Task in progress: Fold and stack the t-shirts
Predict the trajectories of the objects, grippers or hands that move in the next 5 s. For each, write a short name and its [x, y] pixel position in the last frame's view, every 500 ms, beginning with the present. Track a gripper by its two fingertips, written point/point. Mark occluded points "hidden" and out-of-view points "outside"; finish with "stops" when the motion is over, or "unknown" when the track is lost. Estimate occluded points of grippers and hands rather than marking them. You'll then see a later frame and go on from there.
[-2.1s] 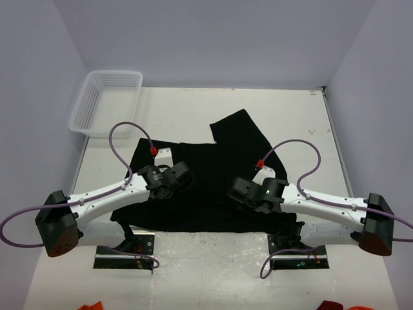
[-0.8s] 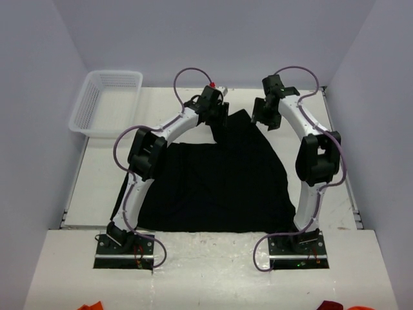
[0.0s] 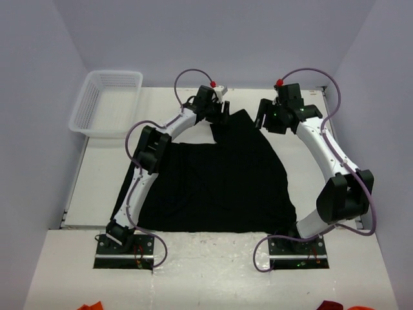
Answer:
robot's left gripper: [220, 121]/[230, 123] [228, 126]/[228, 126] [233, 125]/[233, 125] [236, 133]/[236, 133] [233, 148]/[233, 148] [235, 161]/[237, 162] [212, 157]/[224, 161] [204, 147]/[218, 150] [196, 140]/[210, 143] [192, 139]/[206, 142] [191, 141]/[205, 143]
robot's right gripper: [254, 126]/[268, 130] [257, 128]/[271, 132] [253, 135]/[266, 139] [252, 126]/[265, 131] [257, 123]/[267, 127] [252, 133]/[260, 137] [239, 137]/[248, 139] [240, 140]/[250, 142] [236, 142]/[246, 143] [234, 145]/[242, 146] [238, 152]/[241, 152]

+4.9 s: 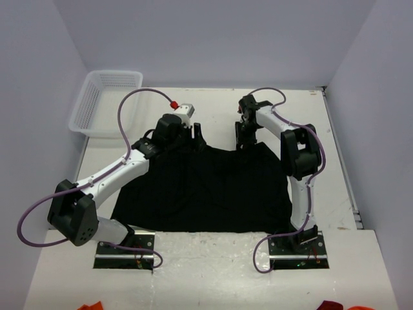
black t-shirt: [207, 189] [207, 189] [207, 188] [207, 188] [207, 188] [207, 188] [207, 188] [207, 188] [208, 184] [210, 179] [212, 173]
robot's left gripper: [191, 141]/[205, 144] [189, 144]/[203, 146] [166, 146]/[181, 145] [147, 141]/[163, 137] [134, 143]/[149, 141] [133, 140]/[144, 137] [136, 142]/[145, 140] [142, 140]/[142, 140] [140, 132]/[140, 132] stops
robot's right gripper: [237, 151]/[242, 151] [240, 150]/[241, 150] [242, 141]/[242, 141] [246, 141]/[246, 141] [246, 139]/[246, 139] [246, 138]/[246, 138] [246, 138]/[246, 138] [249, 136]/[249, 136] [271, 122]/[271, 122] [277, 99]/[277, 99] [285, 90]/[285, 90]

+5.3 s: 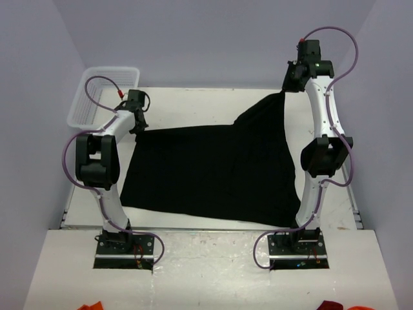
black t-shirt: [214, 169] [213, 168] [212, 167] [211, 175] [212, 181] [212, 184] stops
robot's left gripper: [137, 131]/[137, 131] [135, 126]/[135, 126] [134, 122]/[134, 122] [134, 132]/[134, 132] [133, 144]/[133, 144] [132, 151]/[132, 151] [133, 157]/[133, 157] [133, 160]/[133, 160] [131, 164]/[134, 162] [123, 155]/[125, 153] [135, 150]/[135, 150]
robot's right gripper: [285, 90]/[285, 90] [284, 93]/[284, 93] [287, 97]/[287, 97] [283, 126]/[283, 126] [291, 142]/[291, 142] [293, 162]/[293, 162] [294, 169]/[294, 169] [292, 173]/[292, 173] [291, 178]/[291, 178] [291, 183]/[293, 184] [280, 173]/[283, 174]

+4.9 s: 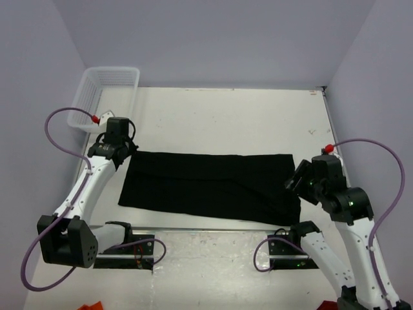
black t-shirt: [212, 187] [212, 187] [212, 187] [212, 187] [212, 187] [212, 187] [212, 187] [212, 187] [212, 185] [211, 179] [210, 170]
robot's left gripper: [128, 149]/[130, 148] [153, 154]/[153, 154] [162, 154]/[162, 154] [162, 152]/[162, 152] [162, 152]/[162, 152] [163, 156]/[163, 156] [171, 158]/[171, 158] [176, 160]/[176, 160] [172, 159]/[172, 159] [169, 150]/[169, 150] [168, 148]/[168, 148]
robot's right gripper: [286, 183]/[299, 190] [252, 158]/[259, 159] [247, 165]/[257, 168] [254, 175]/[260, 178] [258, 176]/[258, 176] [225, 201]/[236, 202] [239, 199]/[243, 201] [252, 172]/[252, 172] [236, 177]/[236, 177] [230, 170]/[230, 170] [235, 153]/[235, 153]

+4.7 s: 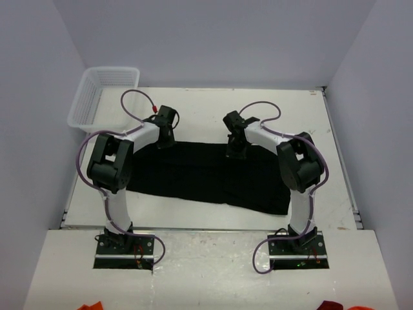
black t-shirt: [210, 175] [211, 167] [212, 168] [212, 168] [212, 168] [196, 155] [180, 144] [180, 144] [179, 145] [179, 145] [185, 148]
robot's left gripper: [168, 148]/[168, 148] [168, 149]/[168, 149] [174, 153]/[174, 153] [222, 132]/[222, 132] [244, 158]/[244, 158] [242, 135]/[242, 135] [206, 117]/[206, 117] [209, 121]/[209, 121] [205, 123]/[205, 123] stops
robot's right gripper: [231, 164]/[231, 164] [236, 139]/[236, 139] [241, 115]/[241, 115] [284, 117]/[284, 117] [289, 132]/[289, 132] [261, 157]/[261, 157] [226, 166]/[226, 166] [176, 171]/[176, 171] [171, 178]/[171, 178] [169, 176]/[169, 176] [180, 178]/[180, 178]

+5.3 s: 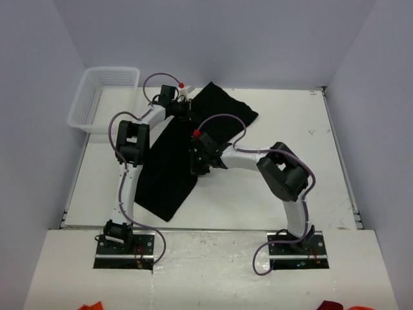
black t-shirt: [190, 149] [201, 154] [208, 156] [210, 154] [212, 156] [214, 157] [214, 158] [214, 157] [216, 153] stops
robot's left gripper: [202, 122]/[202, 122] [203, 125]/[203, 125] [224, 129]/[224, 129] [208, 113]/[208, 113] [202, 115]/[202, 115] [201, 116]/[201, 116] [206, 117]/[206, 117] [203, 172]/[203, 172] [209, 172]/[209, 172] [220, 166]/[220, 166] [206, 180]/[206, 180]
robot's right gripper: [191, 177]/[191, 177] [211, 182]/[211, 182] [218, 186]/[218, 186] [219, 184]/[219, 184] [228, 182]/[232, 183] [234, 152]/[248, 153] [244, 205]/[244, 205] [227, 215]/[227, 215] [214, 216]/[214, 216] [225, 205]/[225, 205] [236, 198]/[236, 198]

